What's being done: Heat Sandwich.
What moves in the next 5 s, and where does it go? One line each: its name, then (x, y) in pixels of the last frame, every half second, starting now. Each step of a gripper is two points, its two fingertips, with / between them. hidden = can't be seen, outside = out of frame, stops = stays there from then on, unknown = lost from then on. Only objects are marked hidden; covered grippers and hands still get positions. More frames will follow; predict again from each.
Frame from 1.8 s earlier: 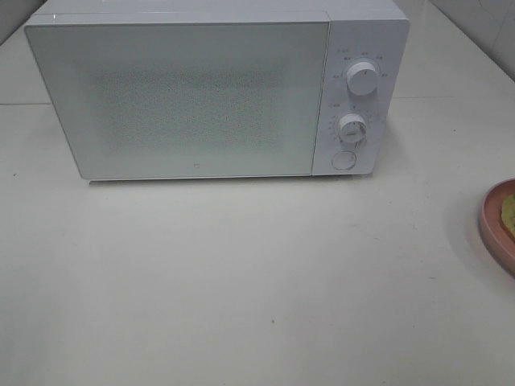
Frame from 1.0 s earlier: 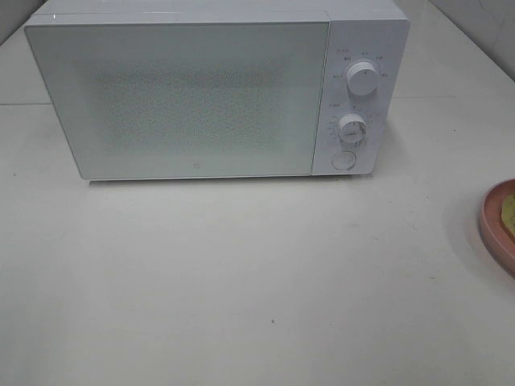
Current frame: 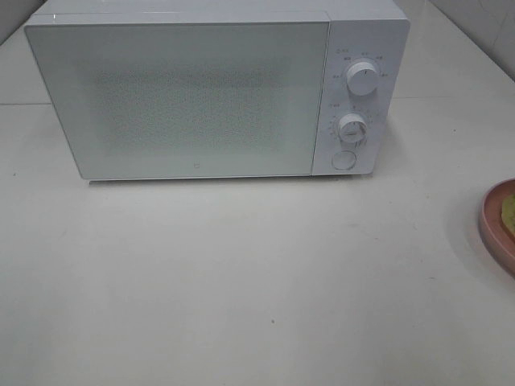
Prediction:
black robot gripper: outside outside outside outside (491, 95)/(497, 93) (456, 124)/(463, 122) (421, 149)/(428, 146) (399, 169)/(406, 166) (387, 179)/(394, 176) (409, 170)/(414, 165) (418, 173)/(418, 167)

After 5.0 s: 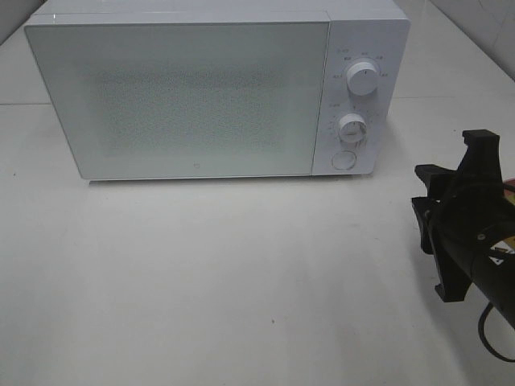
white microwave door: (188, 101) (188, 101) (188, 101) (188, 101) (188, 101) (188, 101) (188, 101) (188, 101) (187, 112) (150, 151) (118, 182)
black robot gripper: (418, 173)/(418, 167) (401, 190)/(401, 184) (384, 201)/(384, 194) (365, 186)/(366, 180) (348, 170)/(349, 165) (345, 166)/(346, 161) (345, 164)/(345, 159) stops

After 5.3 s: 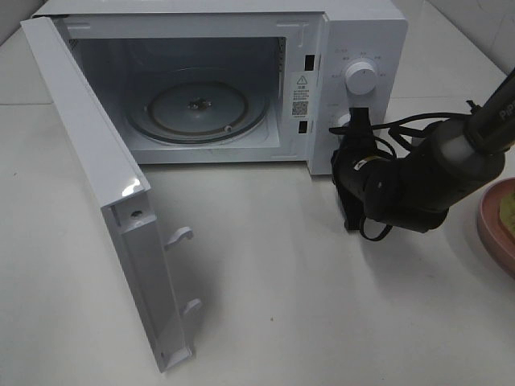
black robot gripper: (342, 161)/(343, 156) (343, 182)/(345, 177) (344, 203)/(346, 197) (348, 224)/(352, 220) (366, 249)/(374, 249) (413, 269)/(451, 262) (465, 239)/(491, 222) (488, 223)/(513, 200) (470, 231)/(513, 206) (459, 252)/(513, 225) (462, 263)/(513, 232)

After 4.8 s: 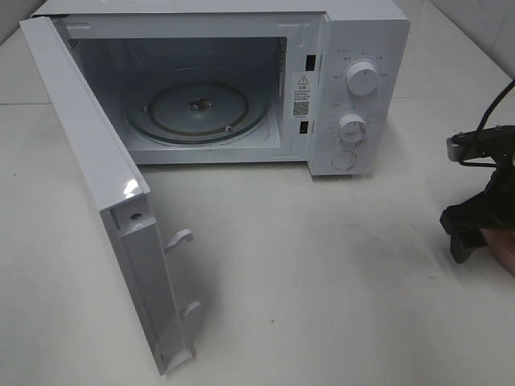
pink plate: (513, 230) (513, 230) (513, 230) (513, 230) (513, 230) hidden hidden hidden hidden (487, 210) (439, 220)
sandwich: hidden hidden hidden hidden hidden hidden hidden hidden hidden (486, 181) (436, 189)
black robot gripper: (459, 261)/(513, 229) (466, 266)/(513, 237) (478, 264)/(510, 243) (492, 259)/(505, 249) (494, 260)/(505, 249) (499, 257)/(509, 246) (508, 251)/(513, 241) (513, 246)/(513, 234) (513, 239)/(513, 225) (499, 231)/(501, 213) (464, 219)/(468, 197)

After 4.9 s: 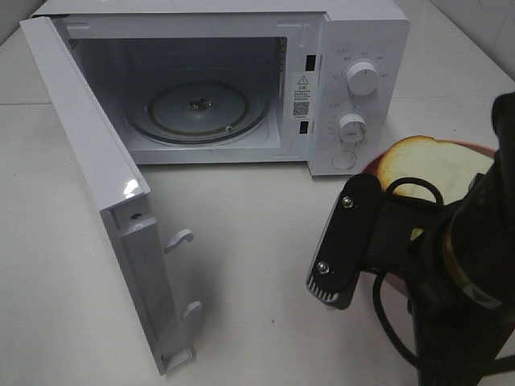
pink plate: (447, 220) (407, 220) (371, 214) (356, 206) (341, 198) (323, 193) (320, 193) (315, 196) (298, 196) (267, 188) (237, 175)
sandwich: (444, 189) (406, 191) (363, 188) (345, 184) (326, 179) (306, 176) (301, 177) (297, 181) (281, 181) (253, 172) (225, 161)
black robot gripper: (470, 221)/(474, 199) (441, 210)/(444, 188) (403, 203)/(405, 180) (388, 193)/(388, 171) (373, 181)/(374, 161) (361, 170)/(360, 151) (361, 164)/(361, 145) (357, 165)/(357, 147) (340, 163)/(339, 146) (306, 154)/(306, 136) (273, 141)/(272, 124)

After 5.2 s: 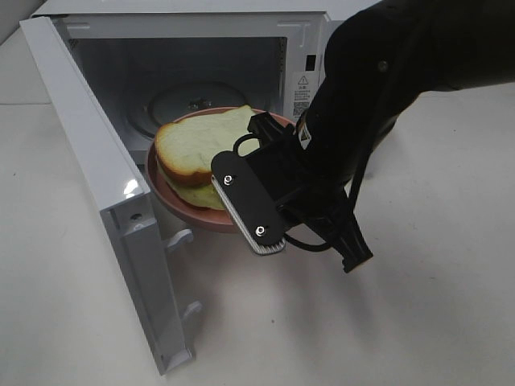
pink plate: (225, 170) (215, 161) (198, 143) (191, 135) (190, 124) (191, 111) (192, 107) (195, 108) stops
sandwich: (213, 156) (202, 148) (187, 132) (177, 126) (176, 113) (180, 101) (183, 97) (187, 99) stops
black robot gripper: (260, 135)/(258, 119) (241, 128)/(240, 113) (224, 109)/(223, 94) (209, 102)/(207, 88) (201, 93)/(200, 80) (202, 87)/(201, 75) (204, 87)/(202, 76) (205, 90)/(204, 79) (207, 94)/(204, 76) (214, 101)/(211, 72) (223, 103)/(220, 72)

